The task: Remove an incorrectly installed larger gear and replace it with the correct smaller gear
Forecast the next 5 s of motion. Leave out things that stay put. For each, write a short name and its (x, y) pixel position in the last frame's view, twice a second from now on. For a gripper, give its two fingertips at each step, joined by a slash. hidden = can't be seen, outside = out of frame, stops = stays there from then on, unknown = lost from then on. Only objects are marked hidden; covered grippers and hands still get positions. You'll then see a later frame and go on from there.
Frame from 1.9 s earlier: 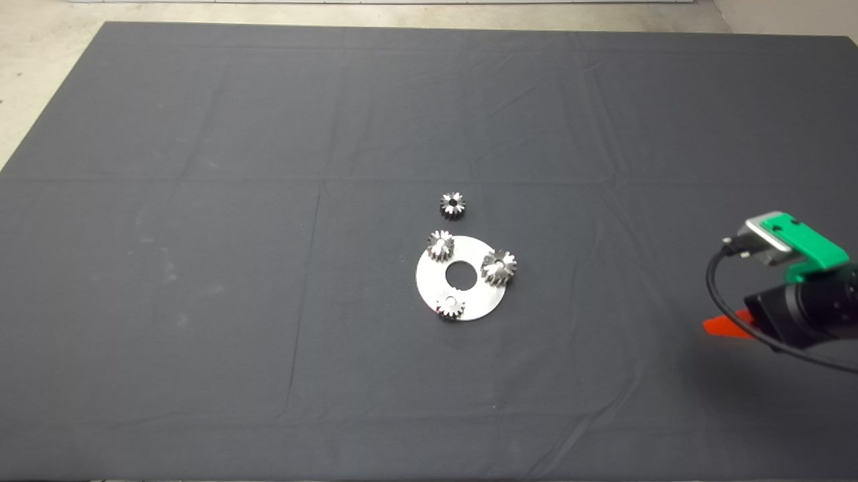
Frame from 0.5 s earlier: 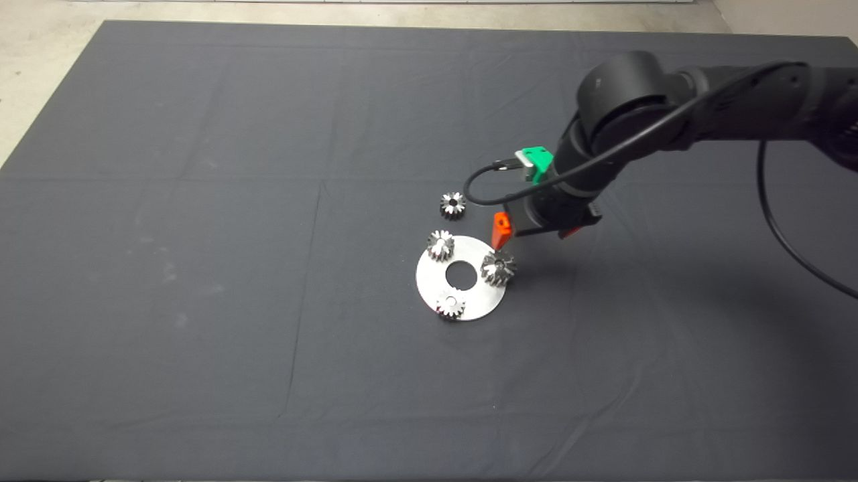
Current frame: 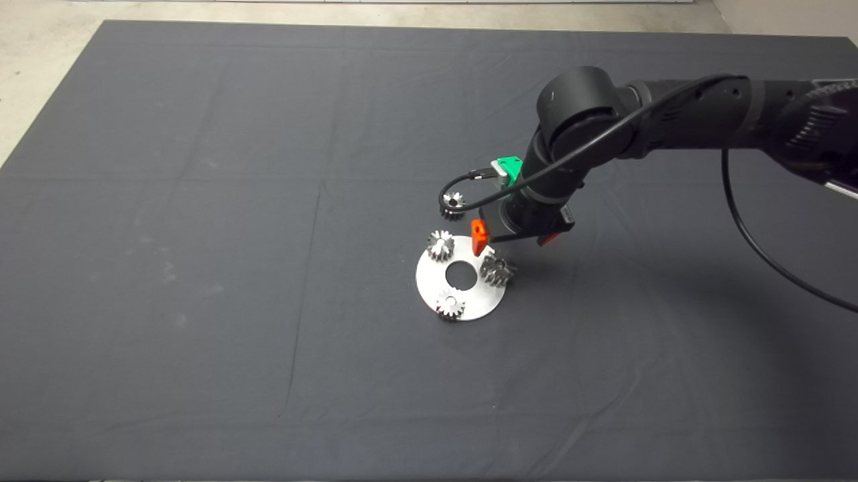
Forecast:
robot's right gripper: (481, 254)/(537, 246) (481, 277)/(536, 271) (479, 285)/(533, 278) (468, 287)/(523, 279) (463, 276)/(517, 266) (463, 271)/(515, 263) (467, 269)/(511, 261) (472, 268)/(510, 261) (478, 267)/(509, 261) stops

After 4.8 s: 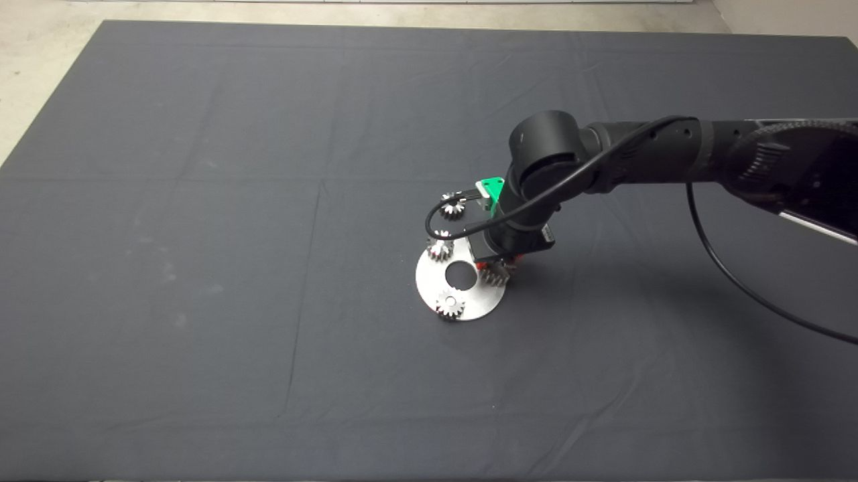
large metal gear: (497, 268) (496, 237) (495, 206) (549, 221) (611, 242) (642, 255) (635, 258) stops
robot's right gripper: (482, 265)/(507, 261) (482, 254)/(506, 250) (482, 203)/(508, 198) (587, 213)/(612, 215) (633, 248)/(658, 251) (632, 251)/(658, 253) (621, 251)/(651, 252) (616, 180)/(657, 182) (511, 157)/(558, 155) (475, 148)/(521, 146) (453, 187)/(502, 183)

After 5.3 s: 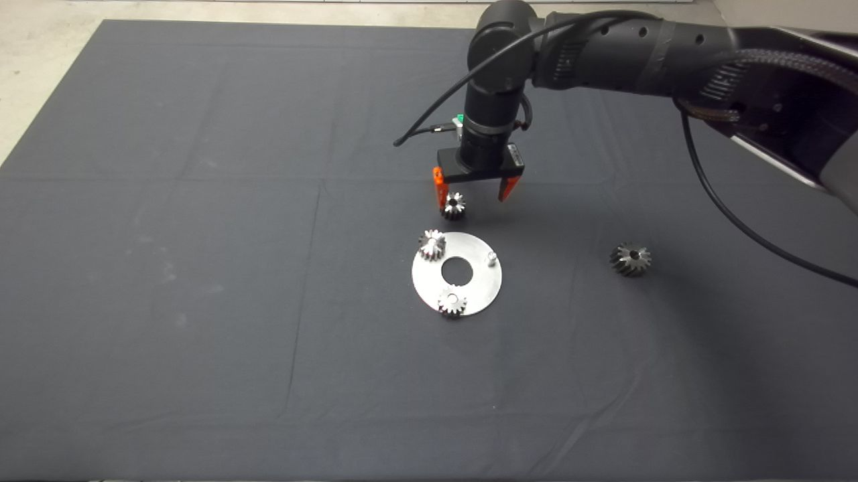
robot's right gripper: (447, 204)/(498, 200) (438, 210)/(489, 202) (439, 219)/(488, 210) (438, 213)/(487, 203) (438, 213)/(486, 202) (439, 206)/(486, 195) (439, 212)/(485, 201) (440, 211)/(484, 200) (431, 215)/(471, 203) (432, 213)/(468, 202) (438, 209)/(474, 199)

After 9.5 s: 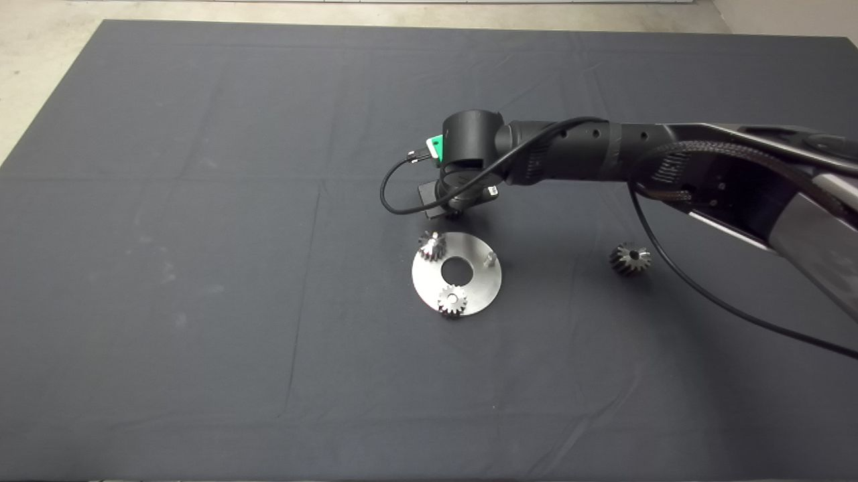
small metal gear: (453, 206) (453, 206) (453, 206) (455, 175) (500, 173) (538, 249) (542, 275) (528, 272) (515, 269) (507, 263) (494, 259)
robot's right gripper: (445, 208)/(462, 203) (445, 208)/(462, 203) (444, 210)/(461, 205) (446, 175)/(465, 169) (489, 172)/(510, 165) (547, 242)/(568, 233) (533, 292)/(552, 281) (517, 286)/(537, 276) (513, 268)/(532, 260) (507, 258)/(525, 250) (490, 254)/(507, 245)

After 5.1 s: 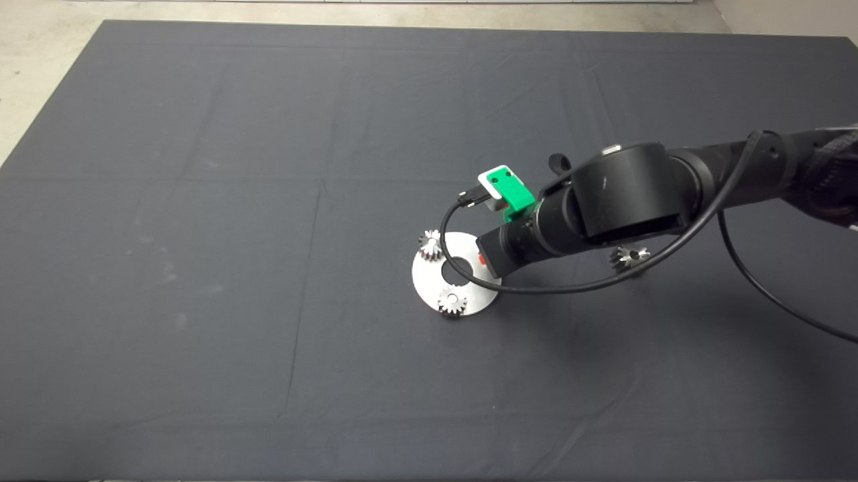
robot's left gripper: outside outside outside outside outside outside outside outside outside/(33, 481) outside/(32, 476) outside/(41, 471)

